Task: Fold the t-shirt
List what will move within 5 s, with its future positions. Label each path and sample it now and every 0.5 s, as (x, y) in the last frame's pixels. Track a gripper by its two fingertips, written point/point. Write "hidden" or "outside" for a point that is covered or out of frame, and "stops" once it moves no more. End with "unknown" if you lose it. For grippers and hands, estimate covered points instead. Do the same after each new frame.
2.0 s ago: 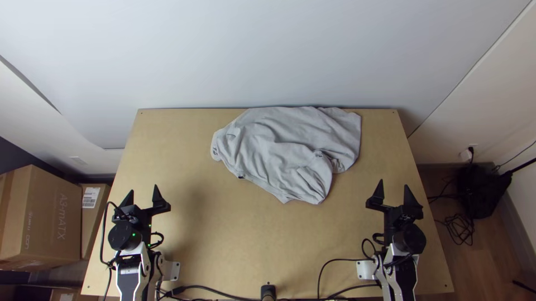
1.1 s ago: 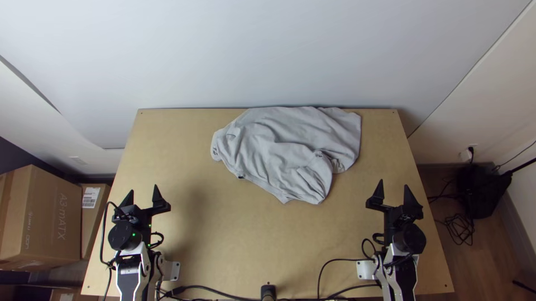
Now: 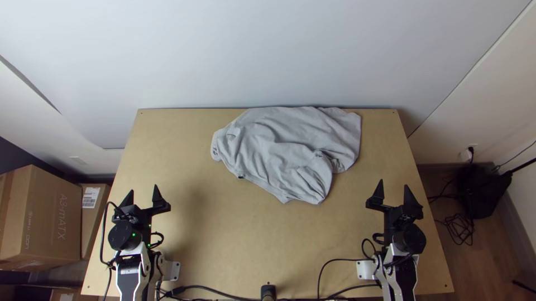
robot's left gripper: (134, 189)/(160, 185) (134, 189)/(160, 185) (136, 189)/(162, 185) (139, 188)/(165, 185) (123, 171)/(153, 168) (144, 188)/(170, 189) (158, 193)/(181, 193) (161, 193)/(183, 194) (175, 195)/(196, 202) (176, 185)/(198, 192) (192, 182)/(212, 192)
robot's right gripper: (381, 179)/(407, 185) (381, 179)/(407, 185) (379, 178)/(406, 184) (381, 173)/(409, 178) (373, 161)/(402, 163) (339, 181)/(362, 183) (318, 194)/(341, 202) (308, 193)/(330, 200) (288, 190)/(310, 193) (280, 168)/(303, 170) (309, 133)/(332, 135)

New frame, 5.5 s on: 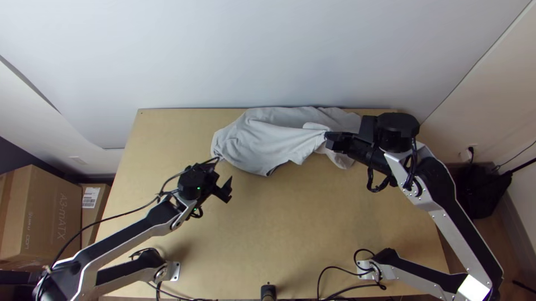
light gray t-shirt: (285, 139) (284, 137) (284, 137) (286, 135) (276, 136) (226, 140) (225, 165) (253, 196) (266, 191) (270, 190) (270, 189)
robot's left gripper: (215, 163)/(235, 179) (231, 168)/(244, 186) (236, 157)/(249, 174) (223, 154)/(239, 168) (172, 119)/(200, 128) (56, 107)/(100, 106) (25, 104)/(70, 101) (164, 114)/(193, 118) (220, 102)/(243, 108) (232, 95)/(255, 103) (260, 134)/(281, 146)
robot's right gripper: (313, 130)/(336, 132) (314, 125)/(337, 128) (311, 128)/(334, 130) (327, 119)/(349, 124) (336, 114)/(362, 115) (305, 97)/(340, 76) (325, 70)/(362, 46) (323, 118)/(349, 114) (340, 112)/(361, 117) (337, 109)/(357, 115) (338, 106)/(356, 115)

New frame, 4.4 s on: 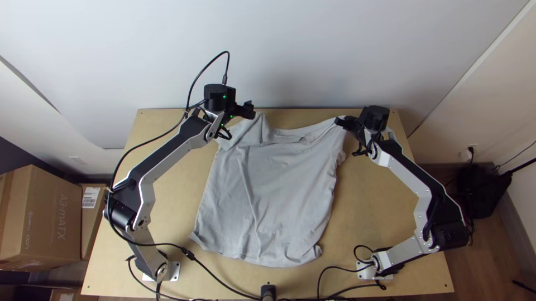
light gray t-shirt: (271, 191) (270, 189) (270, 189) (270, 189) (270, 189) (271, 189) (264, 180) (258, 174) stops
robot's left gripper: (232, 93)/(255, 101) (250, 122)/(272, 134) (283, 174)/(305, 184) (298, 209)/(316, 227) (305, 228)/(321, 250) (302, 221)/(318, 241) (257, 193)/(274, 209) (232, 178)/(248, 189) (218, 168)/(237, 179) (231, 178)/(251, 189) (234, 188)/(255, 198)
robot's right gripper: (337, 111)/(357, 118) (338, 106)/(356, 114) (339, 109)/(357, 118) (341, 110)/(360, 120) (340, 111)/(359, 121) (344, 110)/(362, 121) (352, 118)/(370, 130) (345, 142)/(363, 153) (337, 140)/(355, 151) stops

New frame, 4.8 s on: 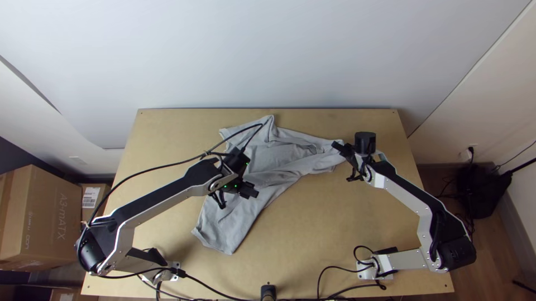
light gray t-shirt: (256, 173) (256, 173) (257, 172) (254, 167) (248, 141) (247, 95) (258, 99) (270, 183) (267, 232) (265, 231) (261, 204)
robot's left gripper: (234, 184)/(255, 194) (231, 191)/(253, 201) (235, 183)/(256, 191) (178, 151)/(202, 152) (134, 125)/(162, 124) (69, 68)/(103, 61) outside/(35, 53) outside/(11, 161) (135, 177)/(158, 170) (162, 172)/(182, 166) (163, 144)/(181, 137)
robot's right gripper: (337, 140)/(355, 151) (337, 140)/(356, 151) (342, 139)/(360, 149) (355, 139)/(374, 150) (370, 87)/(391, 101) (389, 33)/(418, 39) (465, 17)/(499, 23) outside (366, 145)/(388, 146) (321, 151)/(340, 158) (315, 123)/(333, 130)

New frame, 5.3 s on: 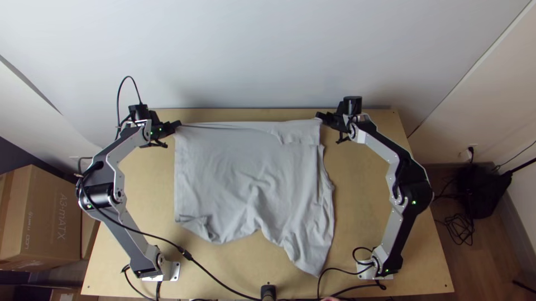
light gray t-shirt: (258, 184) (260, 172) stops
robot's left gripper: (165, 130)/(182, 123) (164, 122)/(181, 114) (157, 111)/(177, 104) (153, 141)/(177, 155) (176, 183)/(186, 209) (197, 193)/(205, 218) (201, 193)/(208, 217) (196, 189)/(204, 212) (198, 189)/(206, 212) stops
robot's right gripper: (316, 112)/(333, 119) (323, 96)/(340, 104) (347, 96)/(365, 108) (353, 155)/(372, 166) (342, 176)/(360, 185) (338, 185)/(356, 196) (338, 186)/(356, 196) (339, 188)/(356, 198) stops

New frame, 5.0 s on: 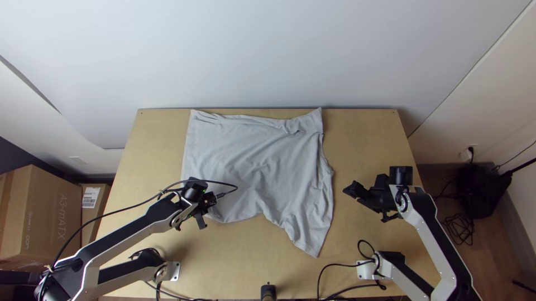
light gray t-shirt: (260, 172) (260, 172) (260, 171) (262, 169) (263, 159) (256, 137) (247, 107) (239, 76) (241, 104) (251, 170) (259, 222)
robot's left gripper: (202, 189)/(209, 211) (199, 187)/(207, 209) (195, 187)/(205, 208) (194, 186)/(194, 186) (173, 168)/(173, 168) (152, 147)/(152, 147) (116, 88)/(116, 88) (69, 33)/(69, 33) outside (59, 119)/(59, 119) (165, 161)/(165, 161)
robot's right gripper: (342, 189)/(359, 199) (338, 195)/(354, 206) (325, 199)/(340, 209) (318, 199)/(334, 207) (333, 177)/(349, 187) (351, 138)/(371, 146) (363, 73)/(388, 78) (378, 20)/(409, 24) outside (425, 105)/(451, 106) (327, 153)/(347, 156)

